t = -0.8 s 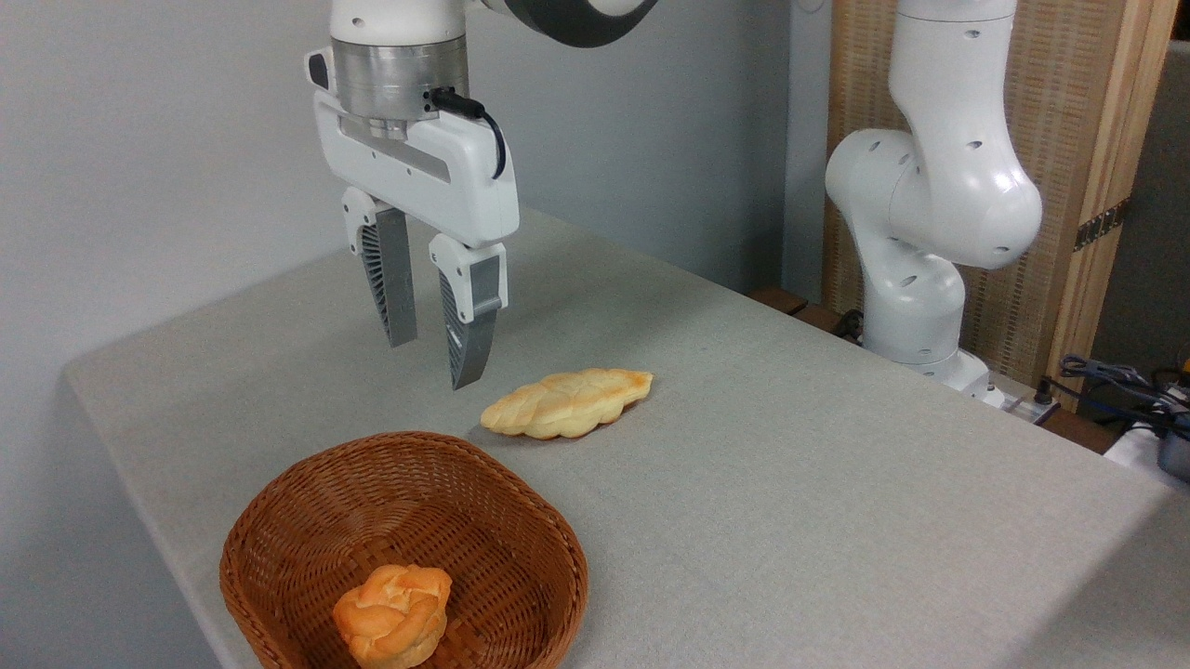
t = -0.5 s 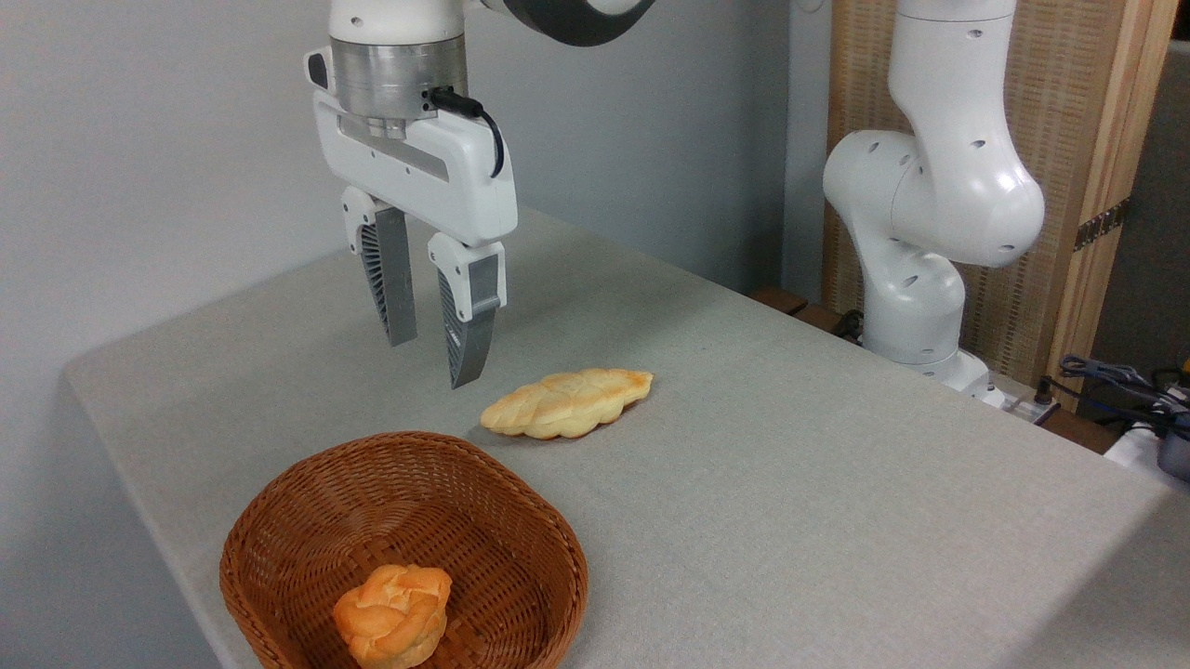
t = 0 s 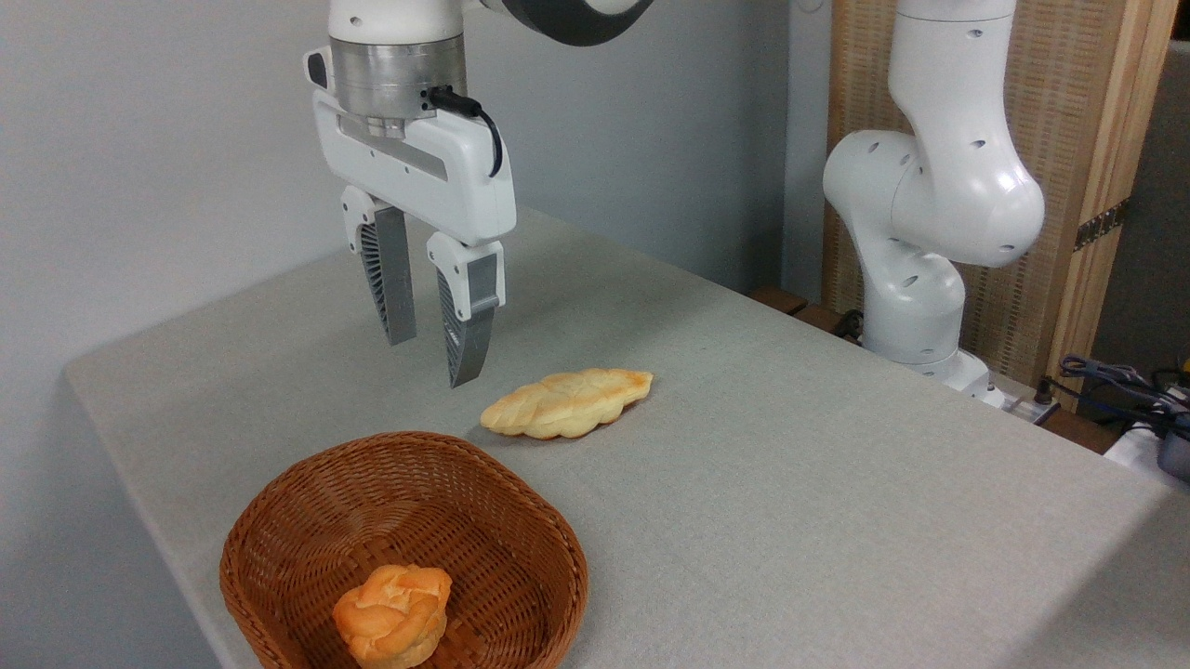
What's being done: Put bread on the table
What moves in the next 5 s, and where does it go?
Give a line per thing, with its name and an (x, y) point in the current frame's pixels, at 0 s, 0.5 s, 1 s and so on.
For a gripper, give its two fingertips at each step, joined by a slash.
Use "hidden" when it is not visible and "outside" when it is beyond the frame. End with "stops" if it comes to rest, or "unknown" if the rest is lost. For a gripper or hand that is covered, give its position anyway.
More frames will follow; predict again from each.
round knotted bread roll: (392, 615) (392, 615) (392, 615) (392, 615) (388, 611) (385, 607) (379, 599) (371, 588) (379, 538) (396, 461) (495, 390)
robot gripper: (402, 340)/(463, 383) (402, 340)/(463, 383) (402, 342)/(465, 385) (363, 422)/(428, 472) (360, 493)/(430, 546) (358, 564)/(432, 619) (356, 587)/(423, 640) (354, 576)/(406, 625) (364, 525)/(410, 572) (381, 447)/(426, 493) (478, 377)/(523, 414)

